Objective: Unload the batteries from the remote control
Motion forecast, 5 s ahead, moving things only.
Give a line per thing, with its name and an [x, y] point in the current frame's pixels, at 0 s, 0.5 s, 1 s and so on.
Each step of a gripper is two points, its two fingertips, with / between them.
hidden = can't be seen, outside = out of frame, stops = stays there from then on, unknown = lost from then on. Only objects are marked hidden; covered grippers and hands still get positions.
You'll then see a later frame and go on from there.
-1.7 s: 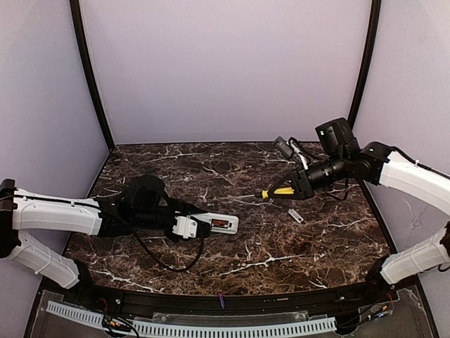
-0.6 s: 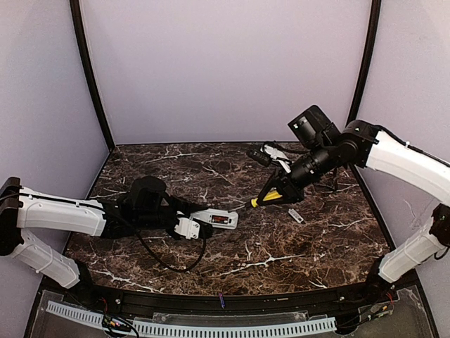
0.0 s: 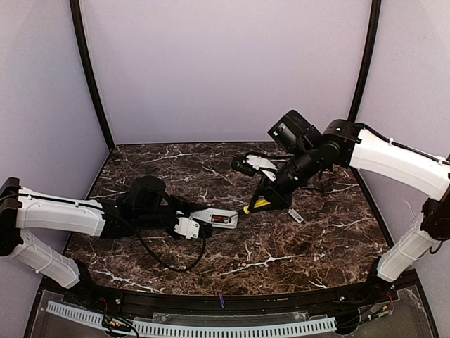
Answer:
white remote control: [213, 218] [213, 218] [214, 219] [213, 220] [212, 222] [212, 225] stops
yellow-handled screwdriver: [252, 207] [246, 208] [242, 210] [238, 214] [236, 216] [236, 218] stops
small dark battery: [220, 220] [220, 220] [220, 221] [219, 223] [218, 226] [217, 228] [217, 228] [216, 228] [215, 230] stops
left gripper: [208, 208]/[209, 225] [208, 208]/[208, 225] [209, 208]/[208, 226] [208, 209]/[207, 227] [207, 212]/[206, 230] [207, 215]/[205, 233] stops
right gripper: [250, 205]/[253, 212] [244, 206]/[248, 213] [241, 207]/[244, 214] [237, 211]/[241, 218] [236, 213]/[240, 220] [236, 215]/[239, 222] [236, 215]/[239, 222] [235, 216]/[239, 223] stops

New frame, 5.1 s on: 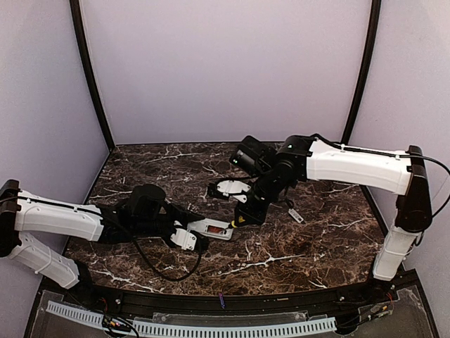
white remote control: [209, 227] [211, 225] [211, 219] [211, 213] [209, 199] [207, 185] [204, 180] [203, 180] [203, 180] [203, 180] [198, 175]
yellow-handled screwdriver: [236, 221] [237, 218] [246, 209] [256, 200] [271, 193] hidden hidden hidden hidden [264, 182] [264, 182]
small dark battery: [216, 232] [224, 267] stops
left gripper: [205, 217]/[203, 236] [207, 215]/[206, 232] [206, 209]/[207, 226] [205, 204]/[208, 220] [201, 191]/[207, 207] [198, 179]/[205, 193] [195, 175]/[203, 189] [193, 175]/[203, 188] [193, 175]/[202, 188] [193, 175]/[202, 188] [187, 173]/[198, 184]
right gripper: [234, 219]/[238, 226] [236, 216]/[239, 223] [245, 207]/[248, 214] [255, 198]/[256, 205] [270, 190]/[270, 199] [269, 193]/[269, 201] [265, 187]/[268, 192] [262, 177]/[266, 180] [261, 181]/[266, 183] [259, 180]/[267, 182] [262, 174]/[269, 178]

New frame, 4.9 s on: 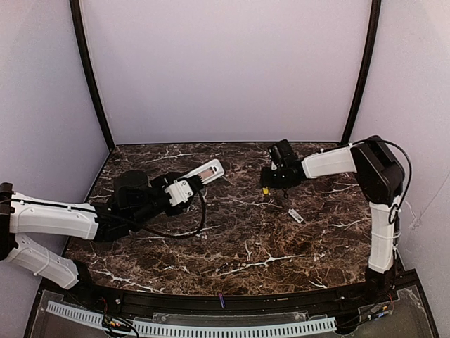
white remote control: [202, 176] [174, 170] hidden hidden hidden [184, 246] stops
left gripper: [190, 173]/[200, 184] [166, 170]/[179, 177] [166, 211]/[179, 214] [173, 238]/[191, 239] [174, 244]/[194, 244] [173, 245]/[195, 245] [162, 199]/[171, 208] [141, 179]/[143, 190] [131, 182]/[132, 194] [127, 187]/[129, 199] [127, 192]/[128, 203]
right gripper: [261, 177]/[269, 181] [267, 152]/[266, 161] [275, 154]/[272, 165] [279, 159]/[276, 170] [280, 159]/[278, 170] [281, 157]/[278, 169] [287, 152]/[286, 164] [309, 158]/[309, 170] [327, 169]/[327, 180] [335, 181]/[334, 192] [333, 185]/[332, 197]

